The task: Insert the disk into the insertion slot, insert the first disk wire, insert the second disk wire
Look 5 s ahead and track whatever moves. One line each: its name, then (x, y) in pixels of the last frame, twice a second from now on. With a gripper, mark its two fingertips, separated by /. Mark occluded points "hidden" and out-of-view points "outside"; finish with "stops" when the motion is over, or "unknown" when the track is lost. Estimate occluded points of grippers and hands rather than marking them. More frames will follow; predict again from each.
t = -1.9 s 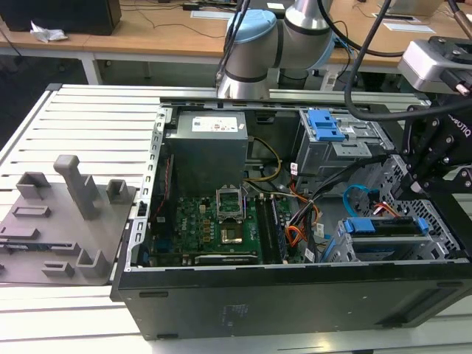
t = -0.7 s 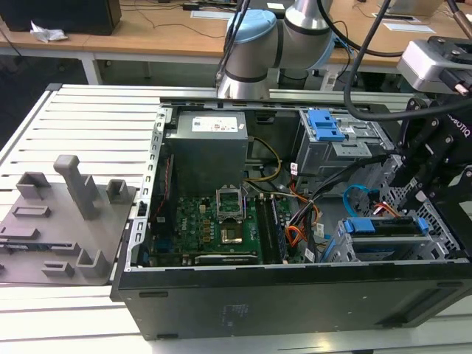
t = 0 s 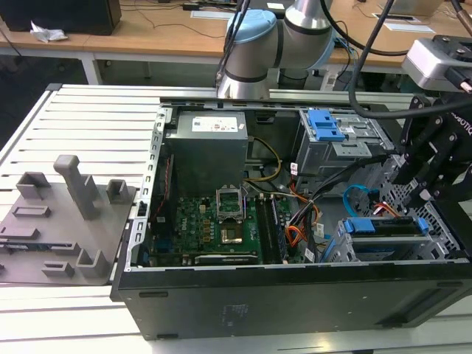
gripper: (401, 179)/(413, 198) (402, 175)/(414, 193) (402, 173)/(413, 192) (401, 172)/(412, 191) (396, 171)/(407, 190) (380, 177)/(390, 196) (371, 182)/(381, 200) (370, 184)/(380, 202) (372, 189)/(378, 199) (374, 192)/(376, 195) (376, 192)/(379, 196)

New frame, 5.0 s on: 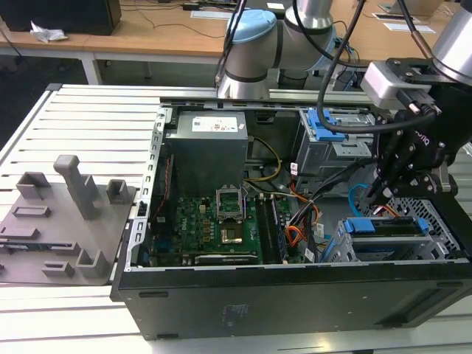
blue SATA cable: (357, 194) (359, 196) (361, 198) (362, 200) (363, 201) stops
gripper: (376, 192)/(379, 196) (381, 195)/(383, 198) (384, 201)/(386, 205) (385, 204)/(387, 208) (385, 206)/(387, 209) (385, 207)/(387, 211) (387, 209)/(389, 212) stops

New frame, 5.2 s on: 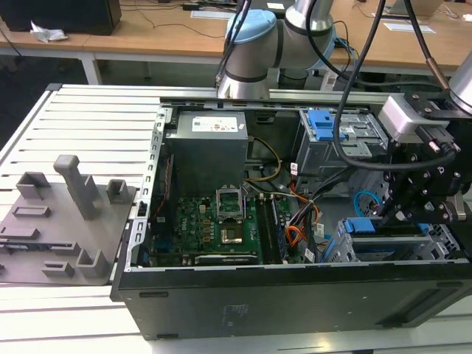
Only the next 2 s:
gripper: (388, 211)/(391, 215) (391, 203)/(396, 211) (400, 197)/(401, 198) stops

